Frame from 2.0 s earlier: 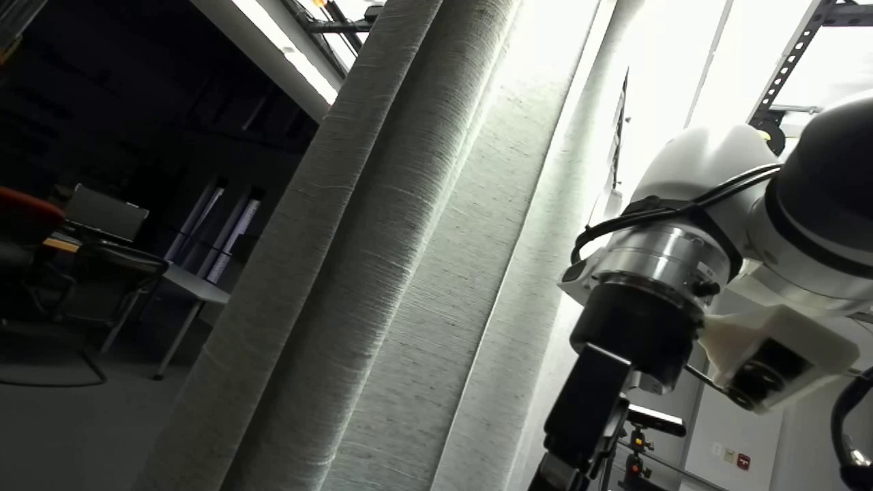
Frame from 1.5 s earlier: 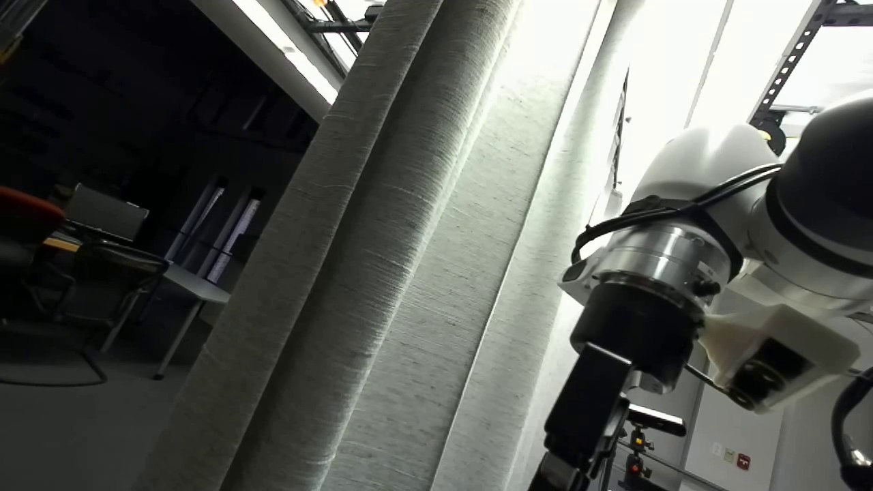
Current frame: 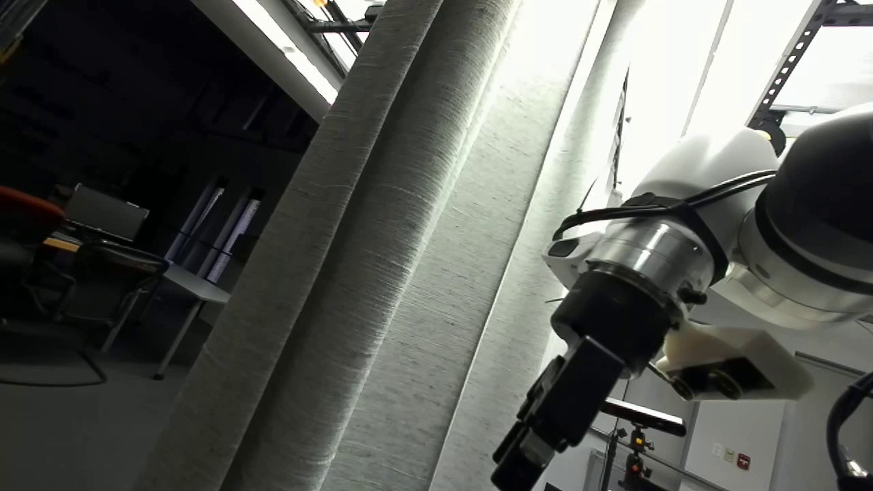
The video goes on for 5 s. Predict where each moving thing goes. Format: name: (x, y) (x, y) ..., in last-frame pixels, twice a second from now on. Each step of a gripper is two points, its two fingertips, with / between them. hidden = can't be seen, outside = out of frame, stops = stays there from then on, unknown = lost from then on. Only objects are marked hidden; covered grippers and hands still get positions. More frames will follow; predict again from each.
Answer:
gripper: (502, 467)/outside (502, 468)/outside (488, 442)/(486, 467) (459, 411)/(452, 433) (433, 386)/(429, 408) (418, 370)/(416, 392) (416, 371)/(415, 394) (376, 322)/(360, 337) (338, 272)/(305, 275) (327, 238)/(286, 237) (312, 222)/(279, 220)

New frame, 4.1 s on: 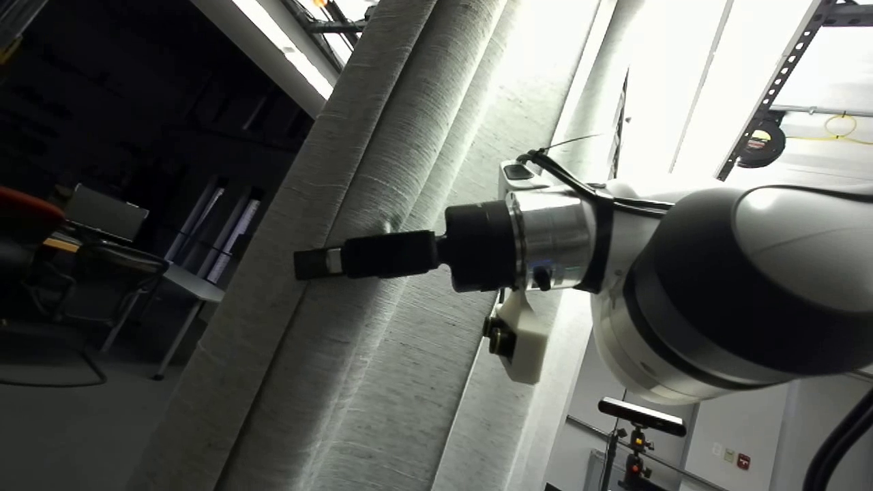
grey fabric curtain: (411, 259) (406, 259) (400, 259) (416, 259) (433, 259) (475, 261) (559, 269) (609, 272) (577, 266) (522, 267) (501, 269)
gripper: (333, 263)/(298, 265) (325, 230)/(283, 229) (307, 223)/(280, 221) (293, 176)/(291, 176) (321, 210)/(319, 210) (431, 254)/(429, 253) (546, 296)/(544, 296) (603, 318)/(601, 319) (532, 314)/(530, 314) (463, 296)/(462, 295) (458, 297)/(457, 296)

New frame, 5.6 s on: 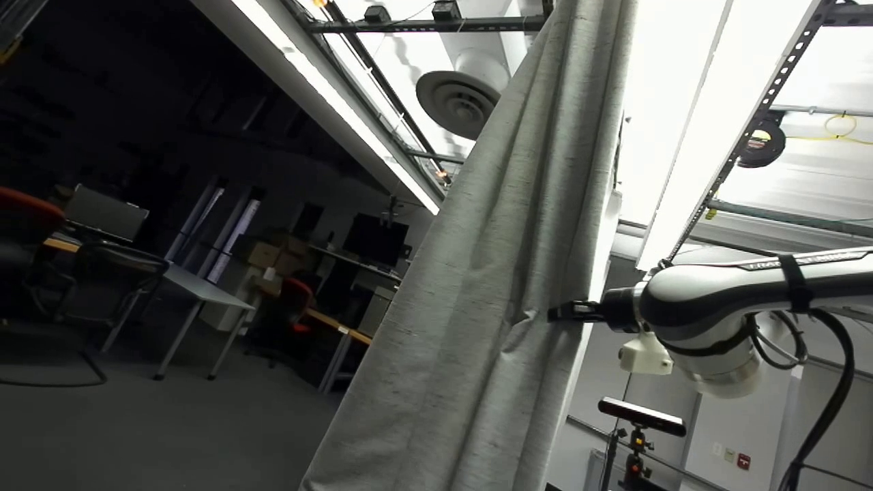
grey fabric curtain: (507, 270) (538, 268) (547, 263) (542, 265) (536, 267) (585, 273) (580, 270) (561, 269) (542, 267) (521, 267) (498, 267)
gripper: (550, 315)/(548, 315) (564, 319)/(562, 319) (561, 319)/(560, 319) (560, 311)/(558, 311) (593, 309)/(592, 309) (641, 318)/(639, 318) (625, 317)/(623, 318) (603, 316)/(601, 317) (577, 317)/(576, 317) (557, 316)/(556, 316) (532, 312)/(530, 312)

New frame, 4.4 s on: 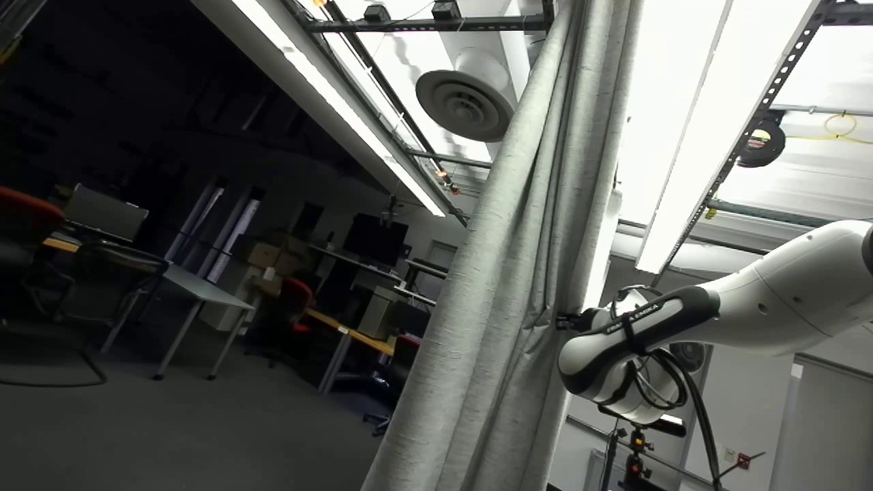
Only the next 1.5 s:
grey fabric curtain: (525, 267) (502, 267) (484, 267) (480, 267)
gripper: (560, 316)/(559, 316) (538, 313)/(536, 313) (515, 308)/(513, 308) (509, 306)/(507, 306)

